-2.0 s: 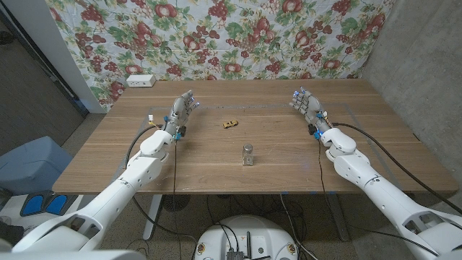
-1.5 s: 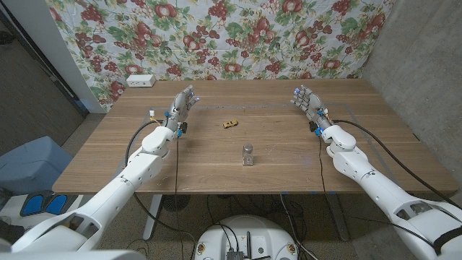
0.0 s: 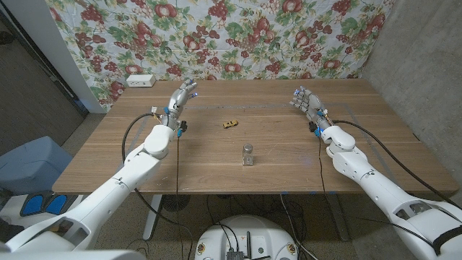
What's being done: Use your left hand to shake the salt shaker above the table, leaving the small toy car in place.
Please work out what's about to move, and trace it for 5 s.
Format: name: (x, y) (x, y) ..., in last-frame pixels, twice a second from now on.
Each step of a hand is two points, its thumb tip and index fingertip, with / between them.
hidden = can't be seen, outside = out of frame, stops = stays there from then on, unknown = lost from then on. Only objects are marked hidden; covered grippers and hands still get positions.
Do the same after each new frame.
left robot hand: (196, 84)/(191, 79) (200, 81)/(195, 75) (204, 80)/(200, 72) (211, 81)/(206, 71) (218, 82)/(213, 71) (225, 85)/(220, 73) (230, 88)/(228, 75) (236, 93)/(238, 78) (241, 98)/(247, 82) (247, 103)/(252, 88) (249, 109)/(255, 94)

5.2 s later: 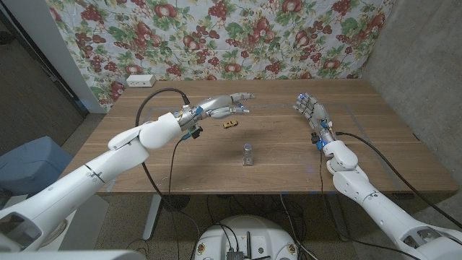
left robot hand: (249, 111)/(256, 97) (250, 117)/(256, 103) (250, 123)/(256, 107) (250, 131)/(256, 114) (250, 135)/(257, 121) (249, 138)/(254, 125) (246, 143)/(251, 130) (245, 147)/(250, 134) (246, 148)/(252, 136) (248, 149)/(253, 137) (249, 150)/(255, 140)

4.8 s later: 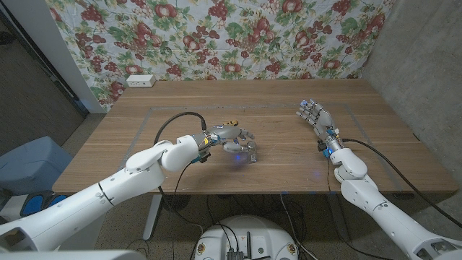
glass salt shaker: (252, 152) (253, 152) (254, 156) (253, 158) (253, 158) (253, 158) (254, 158) (258, 159) stops
left robot hand: (249, 149)/(254, 138) (250, 150)/(256, 142) (250, 151)/(254, 144) (248, 148)/(250, 144) (247, 145)/(250, 139) (251, 146)/(253, 133) (254, 148)/(255, 131) (257, 151)/(262, 138) stops

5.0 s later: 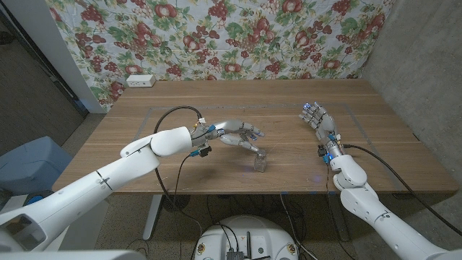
glass salt shaker: (261, 160) (260, 160) (258, 159) (256, 158) (256, 154) (256, 149) (255, 142) (252, 133) (248, 125) (242, 120) (236, 114)
left robot hand: (258, 150)/(263, 135) (258, 154)/(264, 141) (255, 155)/(262, 144) (253, 155)/(260, 147) (252, 152)/(259, 144) (251, 147)/(258, 139) (249, 141)/(257, 132) (247, 132)/(254, 123) (243, 126)/(250, 116) (237, 120)/(243, 110) (231, 114)/(236, 105)
right robot hand: (300, 116)/(315, 103) (302, 117)/(318, 104) (304, 118)/(320, 106) (306, 120)/(323, 108) (306, 120)/(323, 108) (305, 119)/(322, 107) (304, 118)/(321, 105) (302, 115)/(319, 102) (300, 113)/(316, 99) (298, 111)/(313, 97) (296, 109)/(311, 95)

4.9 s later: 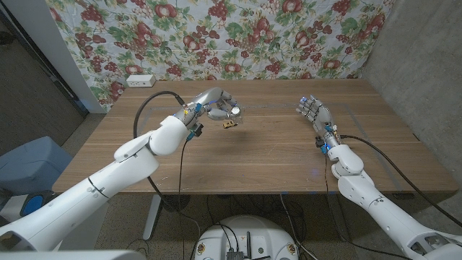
glass salt shaker: (238, 115) (230, 110) (224, 106) (220, 101) (217, 92) (216, 87) (216, 92) (218, 101) (219, 104) (220, 95) (219, 86)
left robot hand: (232, 115)/(238, 105) (225, 110)/(230, 101) (219, 106)/(224, 97) (215, 102)/(219, 92) (214, 95)/(218, 85) (214, 91)/(219, 80) (214, 95)/(217, 84) (215, 103)/(218, 93) (216, 106)/(220, 96) (218, 98)/(221, 88) (217, 90)/(220, 79)

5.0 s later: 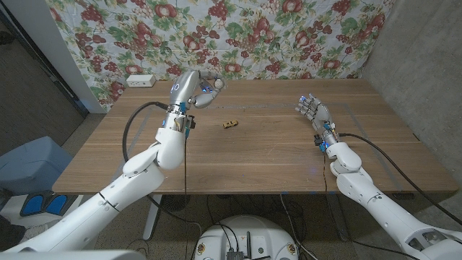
glass salt shaker: (219, 86) (219, 87) (219, 97) (219, 101) (220, 101) (221, 93) (221, 86) (223, 92) (224, 100) stops
left robot hand: (217, 90)/(220, 79) (217, 92)/(221, 81) (217, 101)/(220, 90) (216, 104)/(220, 94) (217, 104)/(220, 94) (218, 97)/(222, 86) (219, 90)/(223, 79) (221, 96)/(225, 85) (222, 104)/(225, 93) stops

